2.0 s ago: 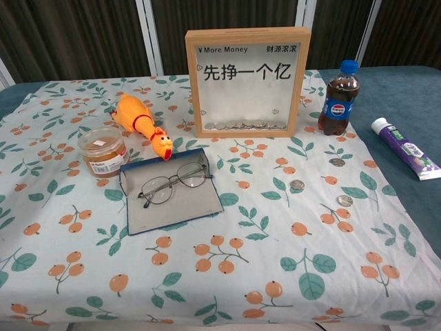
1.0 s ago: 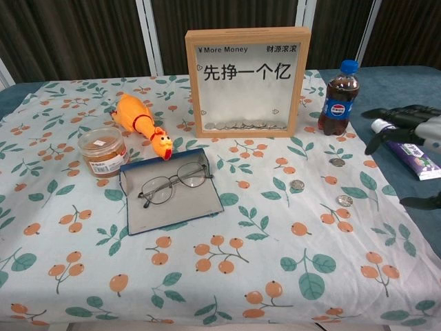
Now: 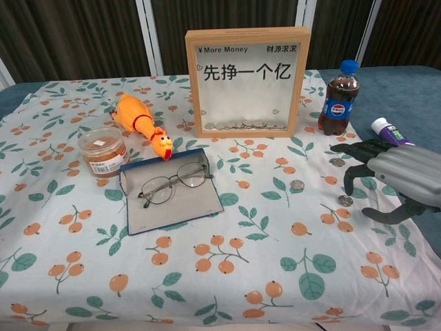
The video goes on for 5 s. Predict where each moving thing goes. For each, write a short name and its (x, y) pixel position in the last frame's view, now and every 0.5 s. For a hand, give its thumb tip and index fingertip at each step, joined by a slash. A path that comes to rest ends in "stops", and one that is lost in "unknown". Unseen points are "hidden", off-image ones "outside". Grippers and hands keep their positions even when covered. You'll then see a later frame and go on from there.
silver coin: (345, 201) (345, 200) (346, 201) (345, 201) (343, 199) (341, 193) (334, 191) (333, 181) (331, 148) hidden hidden
five-fingered robot hand: (364, 211)/(349, 193) (360, 210)/(346, 194) (355, 208)/(342, 195) (351, 208)/(340, 195) (349, 203)/(339, 194) (346, 194)/(338, 190) (339, 189)/(333, 187) (335, 178)/(333, 175) (333, 143)/(330, 140) outside outside

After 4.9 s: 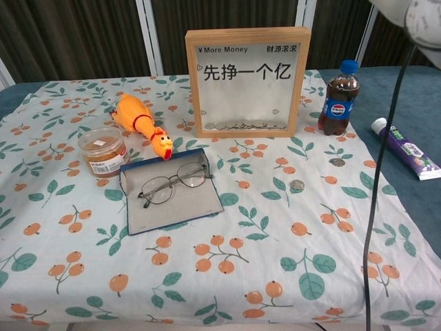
silver coin: hidden (259, 14) (261, 18) (264, 23) hidden hidden hidden hidden hidden hidden hidden
five-fingered robot hand: outside (263, 18)/(260, 10) (263, 20)/(262, 12) (264, 24)/(263, 17) (263, 27)/(259, 14) (271, 56)/(260, 24) (322, 150)/(308, 125) (312, 174)/(303, 156) (307, 189)/(300, 176) (307, 191)/(300, 179) (306, 191)/(298, 180)

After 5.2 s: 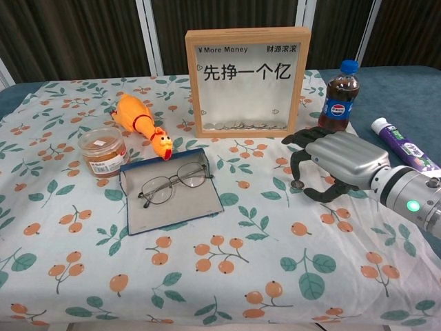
silver coin: (297, 185) (297, 185) (296, 185) (293, 182) (289, 178) (288, 177) (285, 163) (275, 68) (256, 9) (243, 7) (249, 19)
five-fingered robot hand: (305, 191)/(297, 179) (304, 190)/(296, 181) (302, 189)/(295, 181) (298, 185)/(293, 179) (294, 180)/(288, 175) (291, 176)/(287, 173) (286, 161)/(283, 159) (278, 66)/(275, 61) (260, 8)/(256, 4) (248, 9)/(243, 4) (252, 20)/(247, 11)

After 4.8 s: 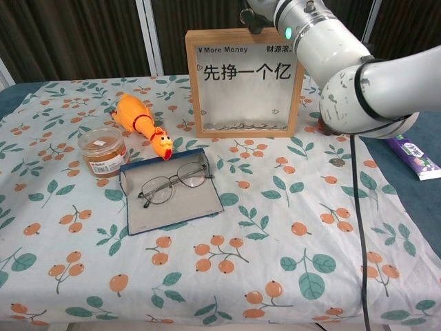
five-fingered robot hand: (251, 19)/(246, 9) (254, 22)/(249, 14) (254, 21)/(249, 13) (255, 22)/(248, 11) (255, 26)/(248, 8) (279, 55)/(271, 14) (367, 128)/(354, 82) (368, 149)/(361, 132) (360, 162)/(354, 147) (356, 167)/(345, 147) (354, 171)/(341, 154)

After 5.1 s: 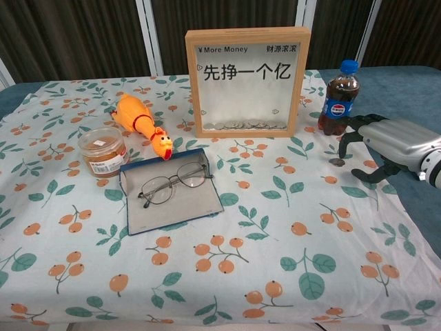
silver coin: (337, 162) (337, 162) (337, 162) (337, 162) (338, 162) (340, 164) (339, 164) (338, 161) (334, 141) (318, 90) hidden
five-fingered robot hand: (354, 172)/(342, 157) (351, 171)/(340, 157) (350, 172)/(338, 159) (346, 170)/(336, 158) (345, 170)/(336, 160) (342, 168)/(337, 162) (341, 167)/(337, 161) (338, 165)/(335, 158) (331, 143)/(331, 137) (315, 93)/(316, 87) outside

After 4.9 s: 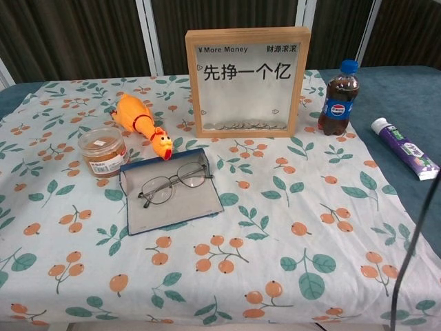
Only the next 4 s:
silver coin: hidden hidden (273, 15) (270, 22) (266, 25) (253, 100) (248, 121) stops
five-fingered robot hand: outside outside (275, 19)/(271, 8) (272, 25)/(269, 13) (267, 28)/(264, 16) (265, 30)/(260, 17) (263, 14)/(255, 3) outside outside

